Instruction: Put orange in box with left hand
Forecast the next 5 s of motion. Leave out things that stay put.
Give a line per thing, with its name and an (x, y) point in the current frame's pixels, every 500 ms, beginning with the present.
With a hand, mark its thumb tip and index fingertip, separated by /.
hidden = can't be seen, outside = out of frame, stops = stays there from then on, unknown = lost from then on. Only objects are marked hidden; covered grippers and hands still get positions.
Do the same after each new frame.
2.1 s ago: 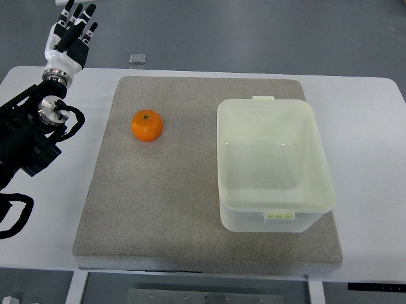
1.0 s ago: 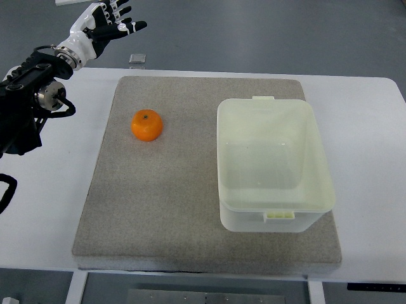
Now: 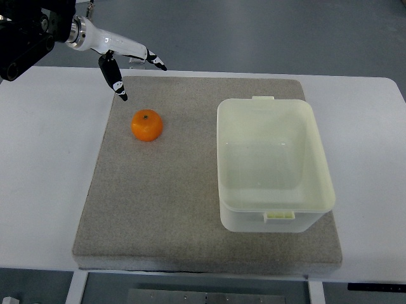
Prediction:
orange: (147, 125) (147, 125) (147, 125) (147, 125) (147, 125) (146, 126) (141, 130) (136, 127) (146, 112) (181, 97) (219, 119)
left robot hand: (126, 99)/(166, 69) (129, 117)/(172, 91) (131, 132)/(175, 109) (127, 136)/(171, 114) (124, 140)/(167, 118) (126, 142)/(167, 122) (128, 143)/(159, 129) (125, 141)/(153, 126) (136, 127)/(165, 110) (169, 113)/(203, 95) (202, 134)/(243, 121)

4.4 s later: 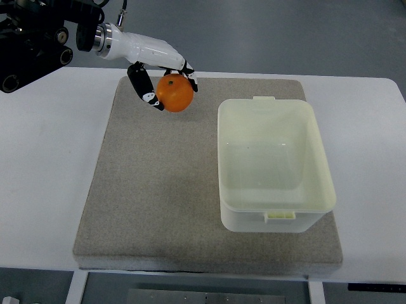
orange: (174, 93) (212, 115) (250, 136) (265, 143) (263, 158) (255, 187) (243, 201) stops
left robot hand: (162, 110)/(196, 91) (196, 130)/(236, 116) (230, 151)/(275, 141) (244, 158)/(293, 148) (240, 151)/(292, 139) (216, 129)/(266, 111) (172, 96)/(209, 70) (139, 93)/(167, 60) (143, 79)/(159, 27) (144, 45)/(120, 0) (133, 27)/(102, 0)

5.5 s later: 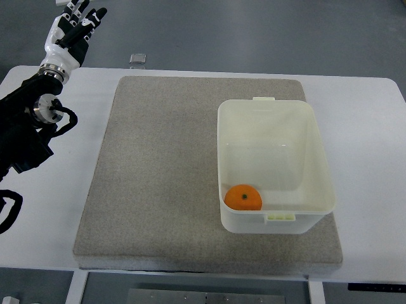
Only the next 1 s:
left robot hand: (105, 10)/(78, 0) (104, 6)/(82, 0) (83, 4)/(65, 1)

